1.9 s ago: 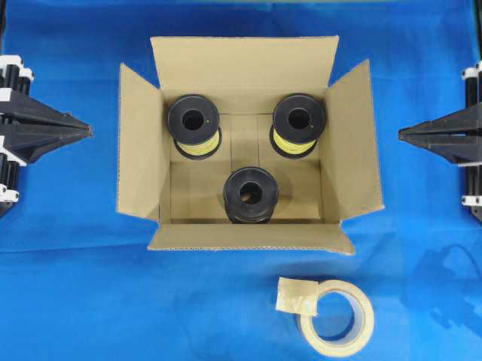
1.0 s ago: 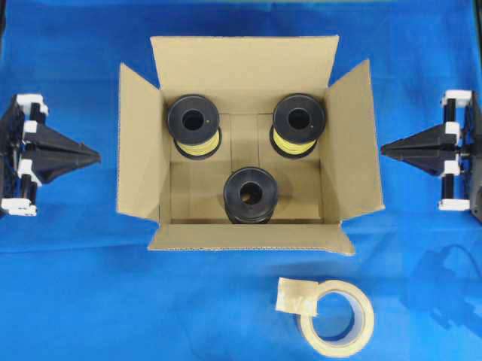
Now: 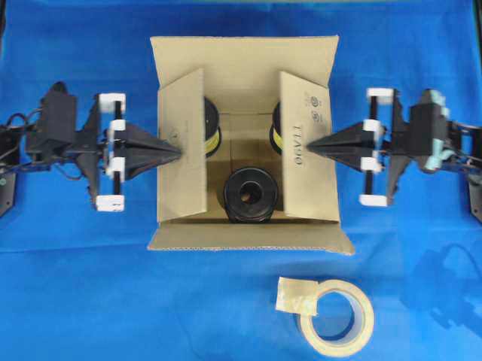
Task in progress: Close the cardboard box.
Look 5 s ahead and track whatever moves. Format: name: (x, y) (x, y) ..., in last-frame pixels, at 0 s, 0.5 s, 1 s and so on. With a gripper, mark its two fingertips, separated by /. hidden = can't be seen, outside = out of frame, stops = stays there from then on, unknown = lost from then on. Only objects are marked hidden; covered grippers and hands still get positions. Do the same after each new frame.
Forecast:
cardboard box: (248, 144) (248, 144) (248, 144) (248, 144) (248, 136) (248, 135) (248, 135) (248, 135) (248, 135) (247, 130) (247, 126)
robot's left gripper: (178, 153)/(178, 156) (199, 151)/(199, 154) (216, 154)/(216, 157) (261, 108)/(261, 111) (274, 83)/(275, 86) (272, 90)/(272, 93) stops
robot's right gripper: (311, 150)/(311, 144) (297, 152)/(298, 146) (294, 157)/(295, 151) (290, 160)/(291, 155) (287, 164)/(287, 158) (287, 165)/(287, 159) (287, 168)/(287, 163) (301, 181)/(301, 175) (355, 279)/(352, 272) (338, 296)/(335, 289) (321, 209)/(320, 202)

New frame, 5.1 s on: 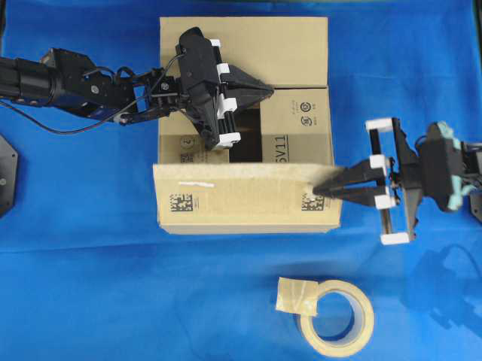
cardboard box: (247, 126) (247, 126) (247, 126) (247, 126) (247, 126) (247, 129) (247, 132) (247, 139) (248, 160) stops
robot's left gripper: (271, 88)/(272, 91) (271, 88)/(272, 91) (268, 83)/(269, 86) (244, 3)/(245, 6) outside (236, 7)/(237, 10) (233, 17)/(234, 20) (224, 46)/(225, 49) (209, 94)/(210, 97) (194, 124)/(195, 127) (184, 136)/(185, 138)
robot's right gripper: (318, 194)/(317, 187) (305, 177)/(305, 172) (303, 177)/(303, 171) (303, 176)/(303, 171) (302, 176)/(302, 170) (302, 176)/(302, 170) (302, 176)/(302, 170) (301, 175)/(302, 170) (307, 173)/(307, 167) stops

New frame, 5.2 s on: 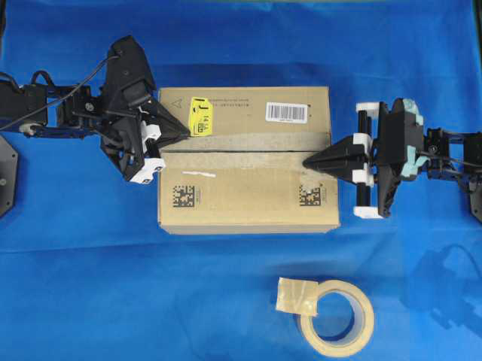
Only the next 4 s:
robot's left gripper: (184, 137)/(185, 139) (184, 140)/(185, 143) (189, 133)/(189, 136) (191, 150)/(191, 153) (193, 154)/(193, 157) stops
robot's right gripper: (306, 165)/(307, 159) (307, 150)/(308, 144) (307, 150)/(308, 145) (307, 150)/(308, 145) (307, 150)/(308, 145) (307, 153)/(308, 148) stops

